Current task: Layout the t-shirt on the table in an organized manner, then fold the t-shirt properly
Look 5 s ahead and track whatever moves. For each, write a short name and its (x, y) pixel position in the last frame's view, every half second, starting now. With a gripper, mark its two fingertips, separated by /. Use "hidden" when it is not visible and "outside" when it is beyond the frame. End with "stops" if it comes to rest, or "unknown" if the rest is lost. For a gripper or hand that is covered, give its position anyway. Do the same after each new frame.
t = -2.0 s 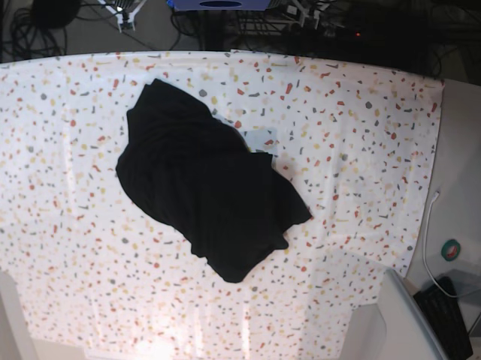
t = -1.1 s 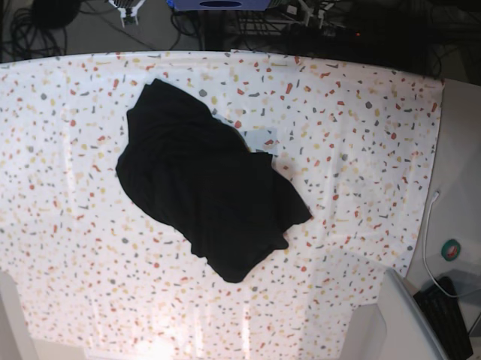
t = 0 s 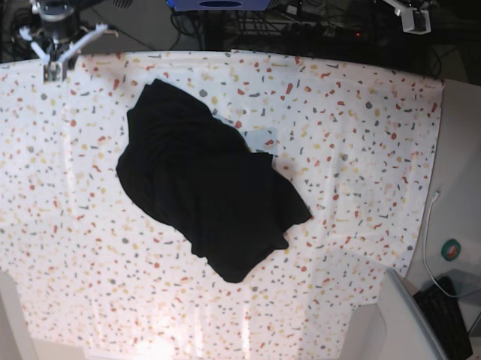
black t-shirt: (204, 184) (204, 184) (204, 184) (204, 184) (204, 184) (205, 187) (214, 194) (220, 201) stops
robot's left gripper: (385, 43)/(385, 43) (387, 151)/(370, 156) (314, 214)/(296, 217) (278, 229)/(278, 229) (291, 223)/(258, 225) (275, 244)/(274, 244) (324, 310)/(322, 310) outside (239, 353)/(237, 353) (230, 338)/(228, 338) (236, 337)/(234, 337)
robot's right gripper: (68, 71)/(68, 71) (166, 213)/(146, 217) (172, 215)/(137, 221) (129, 204)/(95, 206) (128, 203)/(94, 205) (119, 193)/(85, 196) (119, 194)/(85, 197) (166, 183)/(132, 194) (183, 226)/(148, 239) (246, 207)/(211, 224) (215, 218)/(210, 221)

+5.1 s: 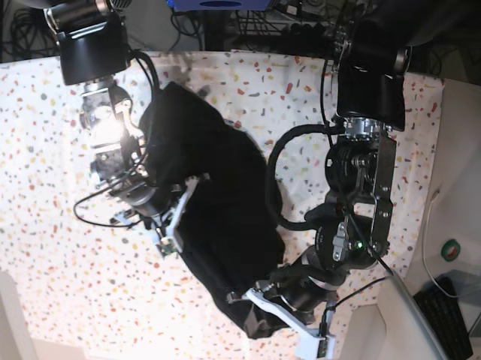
black t-shirt: (219, 204) hidden (149, 303) (177, 212) (186, 200) (209, 200) (248, 199) (253, 196) (253, 196) (210, 194) (166, 191)
robot's left gripper: (253, 335)/(251, 336) outside (264, 298)/(262, 298) (294, 180)/(292, 180) (373, 205)/(345, 212) (255, 165)/(255, 165) (281, 257)/(281, 257) (349, 144)/(349, 144) (413, 123)/(413, 123) (405, 121)/(405, 121) (359, 120)/(359, 120)
robot's right gripper: (184, 226)/(183, 227) outside (110, 264)/(108, 265) (155, 159)/(145, 163) (115, 193)/(86, 198) (74, 181)/(74, 181) (226, 139)/(226, 139) (128, 223)/(117, 223) (161, 223)/(128, 224) (156, 219)/(155, 219) (94, 253)/(93, 253)

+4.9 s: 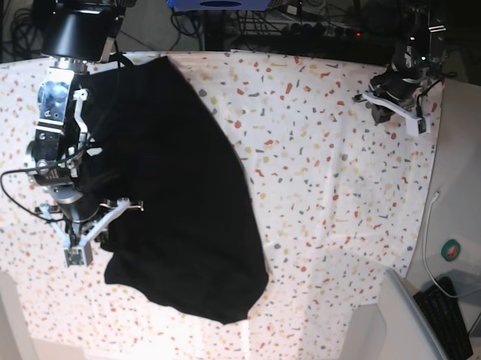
black t-shirt: (167, 191) (163, 192) (160, 192) (174, 194) (193, 196) (212, 199) (209, 204) (207, 209) (196, 222) (191, 232) (180, 232)
robot's left gripper: (375, 120)/(375, 120) (354, 123)/(354, 123) (306, 143)/(306, 143) (363, 158)/(363, 158) (401, 149)/(401, 149) (398, 144)/(398, 144) (302, 129)/(302, 129) (182, 122)/(182, 122) (252, 152)/(252, 152) (312, 231)/(312, 231) (375, 210)/(347, 213)
robot's right gripper: (100, 245)/(99, 245) (80, 220)/(80, 219) (60, 156)/(47, 153) (163, 140)/(162, 140) (168, 131)/(144, 133) (156, 132)/(156, 132) (145, 171)/(144, 171) (122, 218)/(121, 218) (95, 279)/(94, 279) (79, 247)/(78, 247) (92, 180)/(91, 180)

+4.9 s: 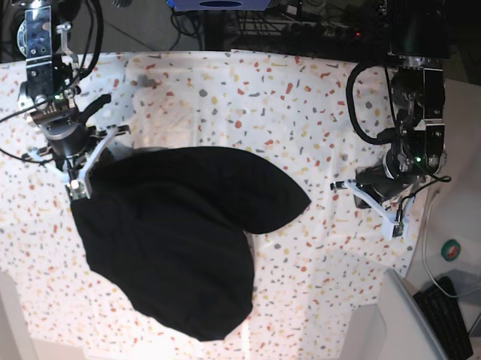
black t-shirt: (180, 232) (180, 232) (180, 232) (185, 235) (193, 263) (147, 325) (184, 247) (196, 218) (202, 211) (203, 208) (200, 206)
robot's left gripper: (360, 204)/(359, 204) (335, 218)/(307, 203) (295, 211)/(270, 195) (287, 201)/(285, 200) (318, 330)/(317, 329) outside (318, 187)/(317, 185) (331, 145)/(330, 144) (333, 131)/(332, 130) (332, 127)/(331, 126) (332, 127)/(331, 126)
robot's right gripper: (91, 180)/(90, 180) (92, 184)/(91, 184) (92, 184)/(91, 184) (92, 183)/(91, 183) (60, 298)/(59, 298) outside (61, 163)/(60, 163) (61, 121)/(60, 120) (71, 145)/(36, 137) (57, 183)/(28, 173) (71, 180)/(53, 176)

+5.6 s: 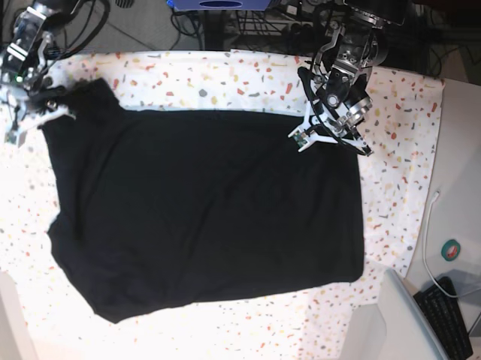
black t-shirt: (197, 204) (189, 197) (188, 190) (190, 186) (191, 188) (189, 193) (188, 196) (188, 196) (188, 196) (188, 196) (192, 195)
robot's left gripper: (336, 124)/(335, 123) (340, 125)/(331, 114) (394, 141)/(364, 120) (372, 80)/(372, 80) (388, 157)/(388, 157) (354, 190)/(354, 190) (339, 241)/(339, 241) (395, 201)/(395, 201) (395, 116)/(362, 127) (362, 137)/(344, 142) (355, 128)/(354, 129)
robot's right gripper: (40, 126)/(40, 126) (32, 97)/(32, 96) (18, 142)/(2, 130) (38, 189)/(27, 184) (45, 196)/(44, 196) (47, 166)/(47, 166) (58, 169)/(58, 169) (6, 169)/(5, 169) (25, 148)/(4, 134) (48, 137)/(26, 127) (55, 122)/(34, 113)

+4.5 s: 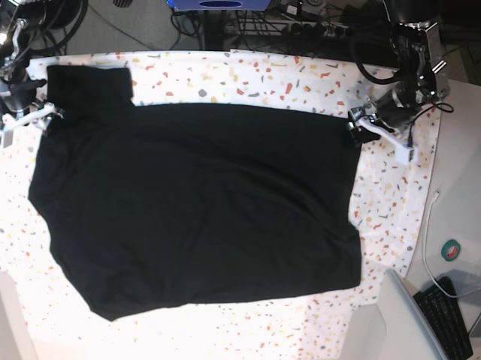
black t-shirt: (188, 196) (192, 195) (198, 191) (197, 186) (202, 178) (212, 177) (217, 197) (218, 202) stops
robot's left gripper: (362, 137)/(344, 142) (355, 128)/(354, 129) (353, 127)/(353, 127) (354, 120)/(354, 120) (389, 101)/(388, 101) (385, 125)/(385, 125) (385, 136)/(384, 137) (385, 143)/(385, 144) (384, 160)/(383, 160) (385, 165)/(383, 166) (429, 146)/(400, 163)
robot's right gripper: (48, 137)/(26, 127) (55, 122)/(34, 113) (81, 113)/(61, 108) (69, 110)/(68, 109) (67, 97)/(66, 97) (63, 128)/(62, 128) (74, 174)/(73, 174) (90, 195)/(89, 194) (85, 193)/(84, 193) (81, 197)/(78, 196) (63, 185)/(42, 177)

